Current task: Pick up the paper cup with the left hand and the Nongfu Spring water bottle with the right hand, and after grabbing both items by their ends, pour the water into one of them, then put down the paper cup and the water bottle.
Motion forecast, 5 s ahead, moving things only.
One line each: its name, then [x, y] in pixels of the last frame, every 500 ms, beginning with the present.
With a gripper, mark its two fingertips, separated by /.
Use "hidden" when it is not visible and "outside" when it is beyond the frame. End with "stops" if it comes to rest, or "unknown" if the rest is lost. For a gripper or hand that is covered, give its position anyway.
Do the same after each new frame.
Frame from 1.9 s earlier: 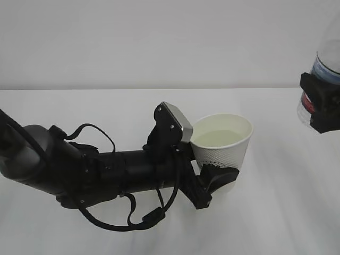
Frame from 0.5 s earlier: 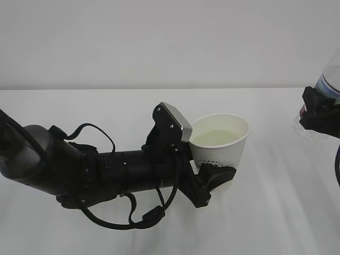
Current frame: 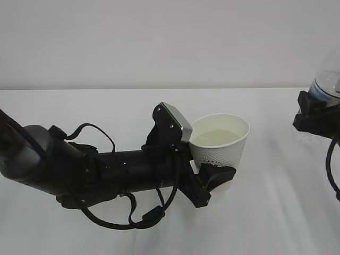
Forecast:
white paper cup: [218, 150] [218, 150] [218, 149] [218, 149] [218, 149] [218, 149] [218, 149] [218, 149] [216, 145] [211, 135] [200, 126]
clear water bottle with red label: [325, 89] [315, 85] [303, 92] [296, 98] [295, 101] [293, 102] [290, 102] stops
robot's left gripper: [214, 153]/[231, 171] [213, 153]/[231, 171] [213, 153]/[230, 171] [213, 153]/[230, 171] [213, 153]/[230, 171] [213, 153]/[230, 171] [213, 153]/[230, 171] [213, 153]/[230, 171] [210, 147]/[228, 163] [209, 141]/[228, 156] [197, 130]/[216, 141]
robot's right gripper: [301, 100]/[330, 99] [290, 95]/[318, 93] [279, 102]/[305, 101] [274, 110]/[298, 109] [270, 110]/[300, 111] [266, 110]/[297, 110] [270, 100]/[302, 99] [279, 117]/[313, 116] [302, 121]/[339, 119] [313, 109]/outside [317, 122]/outside

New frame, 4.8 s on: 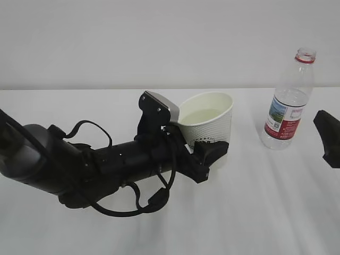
white paper cup: [207, 127] [190, 123] [172, 119] [154, 114] [137, 111] [114, 109] [88, 119] [69, 120] [53, 119] [38, 116] [27, 113]
robot's left gripper: [205, 134]/[224, 147] [187, 124]/[205, 133] [171, 116]/[189, 124] [152, 119]/[169, 128] [137, 116]/[154, 125] [113, 115]/[133, 122] [85, 128]/[106, 132] [63, 128]/[86, 129] [44, 128]/[68, 127] [36, 128]/[61, 126] [24, 122]/[49, 119]
robot's right gripper: [320, 120]/outside [316, 122]/outside [316, 122]/outside [316, 122]/outside [316, 122]/outside [313, 126]/outside [310, 127]/outside stops

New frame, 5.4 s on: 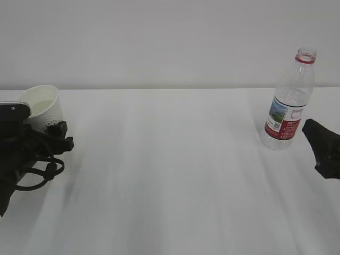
white paper cup: [42, 117] [47, 121] [52, 124] [55, 127] [58, 129] stops
robot's left gripper: [39, 127]/[63, 126] [50, 133]/[74, 133] [48, 133]/[76, 133] [49, 133]/[77, 133] [52, 130]/[84, 132] [43, 139]/[75, 142] [32, 140]/[67, 143] [42, 148]/[72, 151] [30, 146]/[59, 151] [16, 116]/[47, 120] [5, 79]/[38, 81]
robot's right gripper: [308, 128]/outside [308, 128]/outside [308, 128]/outside [308, 128]/outside [309, 128]/outside [309, 128]/outside [309, 128]/outside [307, 128]/[339, 124] [305, 129]/[337, 124] [293, 100]/[324, 96] [302, 66]/[335, 62]

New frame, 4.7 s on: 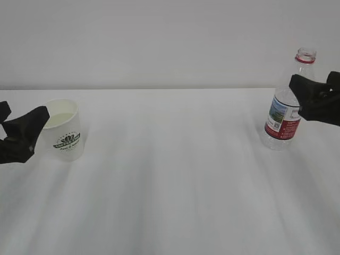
robot's left gripper: [12, 108]/[44, 111] [3, 66]/[36, 68] outside/[16, 55] outside outside outside outside stops
robot's right gripper: [294, 83]/[326, 79] [312, 56]/outside outside outside outside stops

